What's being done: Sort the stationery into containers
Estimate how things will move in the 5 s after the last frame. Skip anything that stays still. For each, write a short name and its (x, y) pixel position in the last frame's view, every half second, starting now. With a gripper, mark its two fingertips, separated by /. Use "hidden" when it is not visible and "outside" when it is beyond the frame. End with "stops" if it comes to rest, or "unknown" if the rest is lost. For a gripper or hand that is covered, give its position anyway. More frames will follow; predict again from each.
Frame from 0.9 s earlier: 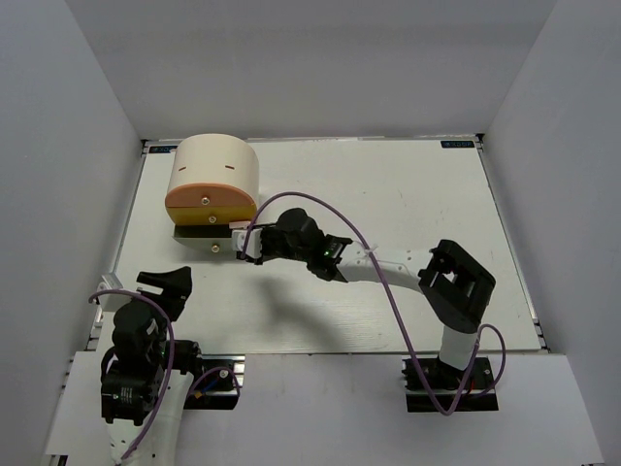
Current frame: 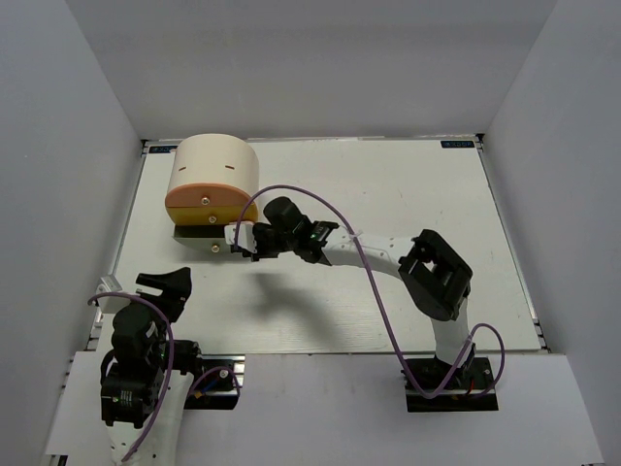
pink eraser: (238, 224) (238, 224) (238, 225) (238, 225) (238, 225) (238, 225) (238, 224) (237, 225) (237, 225) (231, 236) (231, 236)
robot's left gripper: (174, 287)/(186, 268) (174, 287)/(186, 268) (174, 287)/(185, 268) (174, 287)/(185, 268) (174, 287)/(185, 268) (173, 287)/(185, 267) (174, 287)/(185, 268) (174, 287)/(185, 267) (173, 287)/(185, 267) (174, 287)/(185, 267) (195, 278)/(202, 266)
robot's right gripper: (246, 250)/(246, 245) (248, 250)/(247, 240) (249, 250)/(249, 240) (249, 250)/(249, 240) (249, 249)/(249, 240) (248, 248)/(248, 238) (248, 245)/(248, 235) (249, 249)/(249, 236) (246, 247)/(246, 239) (247, 254)/(246, 237) (247, 234)/(248, 226)

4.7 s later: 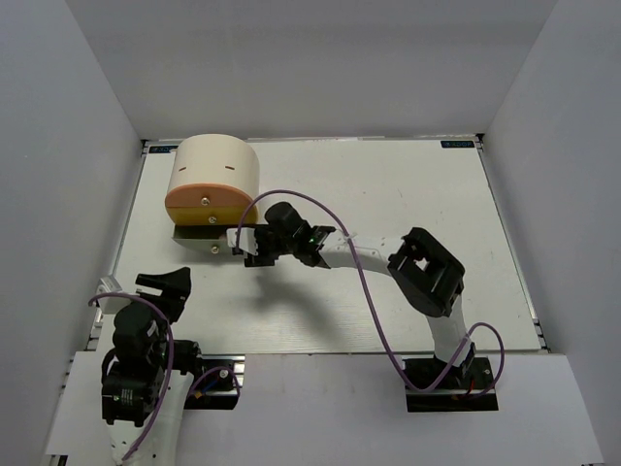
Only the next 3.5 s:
grey-green drawer with brass knob: (214, 238) (214, 238) (214, 238) (214, 238) (215, 231) (217, 224) stops
robot's left gripper: (175, 287)/(185, 268) (212, 271)/(213, 267) (224, 269)/(221, 255) (227, 259)/(225, 249) (229, 251)/(228, 241) (230, 237)/(229, 228) (231, 253)/(234, 237) (221, 245)/(240, 237)
robot's right gripper: (249, 257)/(248, 238) (260, 217)/(260, 217) (315, 220)/(319, 213) (331, 220)/(335, 212) (336, 219)/(341, 212) (339, 220)/(343, 212) (334, 233)/(350, 208) (333, 224)/(354, 205)

